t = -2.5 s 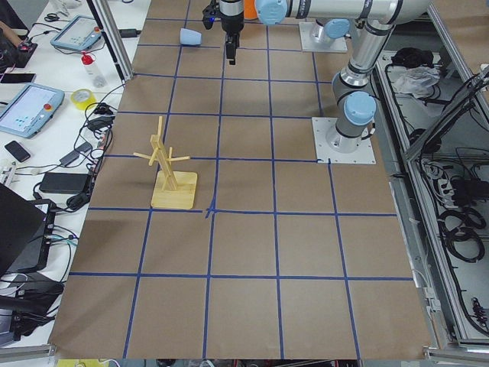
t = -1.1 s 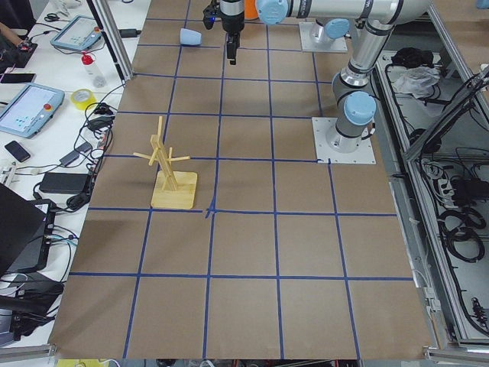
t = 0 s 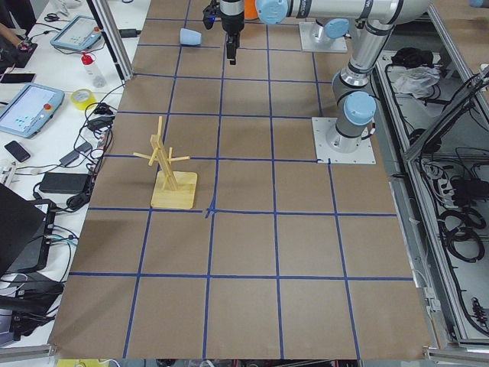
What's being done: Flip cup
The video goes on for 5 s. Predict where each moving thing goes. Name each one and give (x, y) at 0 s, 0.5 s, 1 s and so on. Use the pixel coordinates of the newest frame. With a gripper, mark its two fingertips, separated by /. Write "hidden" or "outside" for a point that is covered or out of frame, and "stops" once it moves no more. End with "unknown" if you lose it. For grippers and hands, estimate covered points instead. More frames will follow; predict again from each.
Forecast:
robot's right gripper: outside outside (192, 19)/(195, 8) (189, 36)/(192, 26) (187, 42)/(191, 31) (185, 45)/(189, 34) (186, 46)/(189, 36) (189, 45)/(191, 39) (191, 40)/(192, 37) (193, 41)/(193, 38) (198, 44)/(196, 41)

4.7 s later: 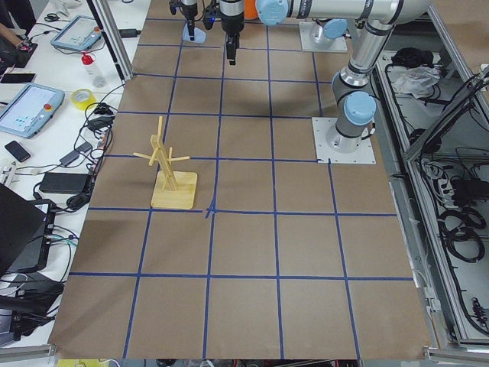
light blue cup: (194, 34) (198, 41) (204, 51) (210, 59) (215, 66) (221, 73) (224, 77) (225, 80) stops
robot's right gripper: (194, 40)/(194, 37) (200, 47)/(198, 45) (209, 57)/(206, 55) (216, 68)/(212, 67) (223, 73)/(219, 73) (225, 76)/(220, 76) (226, 80)/(222, 79) (228, 83)/(224, 82) (227, 82)/(223, 81) (231, 85)/(223, 84) (233, 81)/(216, 79)

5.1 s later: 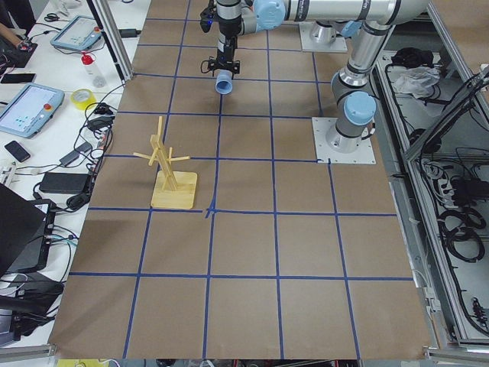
light blue cup: (224, 83) (224, 83) (224, 83) hidden hidden hidden hidden hidden (197, 88) (185, 106) (179, 120)
robot's left gripper: (231, 67)/(234, 51) (224, 77)/(227, 58) (218, 89)/(220, 69) (215, 91)/(215, 71) (222, 87)/(221, 69) (224, 84)/(223, 66) (222, 78)/(223, 75) (218, 75)/(218, 73) (200, 80)/(200, 79) (186, 102)/(187, 101) (184, 112)/(185, 111)
robot's right gripper: (232, 79)/(215, 76) (226, 61)/(210, 57) (222, 36)/(207, 30) (223, 14)/(211, 6) outside outside stops

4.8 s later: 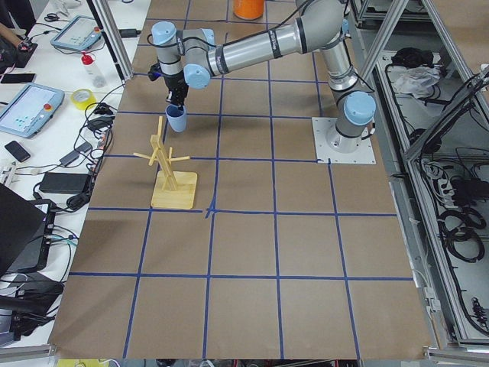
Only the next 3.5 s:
light blue cup: (176, 119) (184, 124) (189, 127) stops
robot's left gripper: (182, 110)/(182, 109) (191, 115)/(191, 115) (194, 119)/(194, 118) (190, 118)/(194, 113) (185, 110)/(197, 97) (204, 78)/(215, 64) (219, 59)/(225, 45) (215, 58)/(221, 44)

